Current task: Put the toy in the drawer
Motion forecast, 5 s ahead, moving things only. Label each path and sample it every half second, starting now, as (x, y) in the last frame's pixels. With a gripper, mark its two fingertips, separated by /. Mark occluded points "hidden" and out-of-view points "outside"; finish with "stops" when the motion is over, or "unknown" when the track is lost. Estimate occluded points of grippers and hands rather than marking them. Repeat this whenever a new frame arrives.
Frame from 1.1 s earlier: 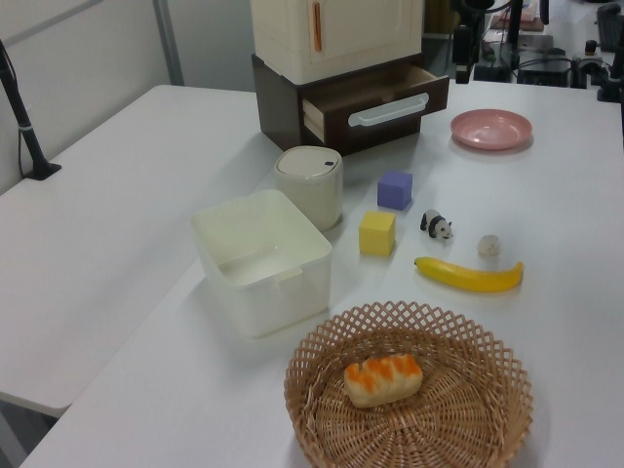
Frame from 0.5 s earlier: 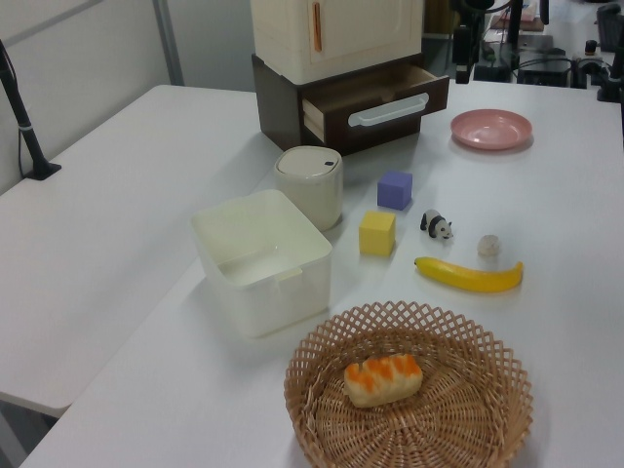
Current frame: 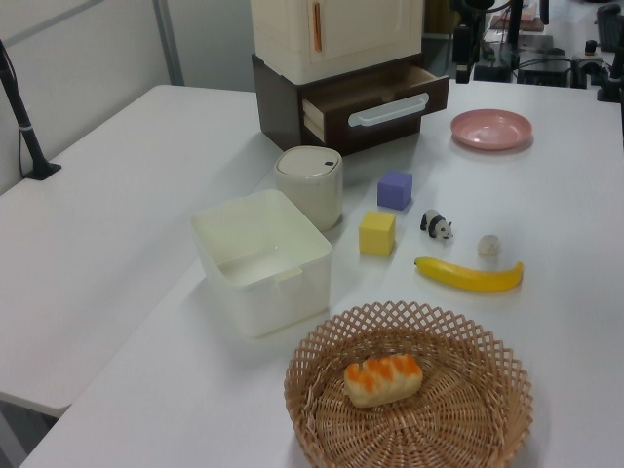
panda toy: (437, 225) (437, 225) (437, 225) (437, 225) (437, 225) (437, 225) (437, 225) (437, 225) (435, 217) (429, 166) (405, 108)
gripper: (472, 63)/(463, 83) (473, 62)/(463, 82) (477, 58)/(466, 77) (483, 65)/(471, 84) (482, 109)/(471, 129) (470, 161)/(456, 184) (455, 196)/(437, 220) (449, 213)/(433, 232) (443, 217)/(435, 228) (437, 165)/(428, 175) (417, 98)/(411, 107)

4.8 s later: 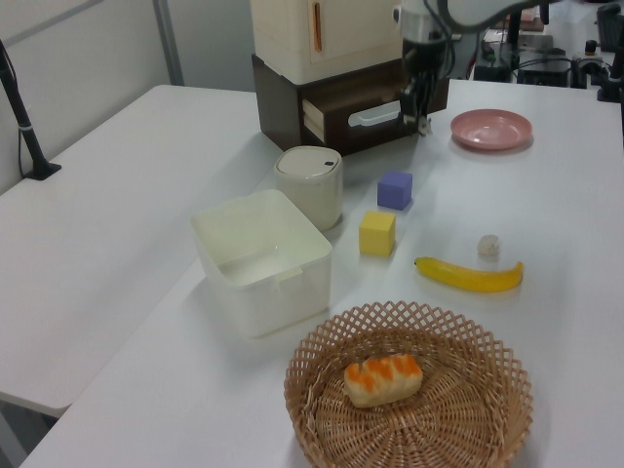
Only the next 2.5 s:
panda toy: (415, 120) (391, 91) (374, 76) (372, 92) (374, 98) (375, 98)
gripper: (421, 121)/(413, 130) (400, 75)/(396, 85) (375, 71)/(373, 82) (375, 70)/(373, 89) (367, 70)/(361, 89) (398, 81)/(389, 99)

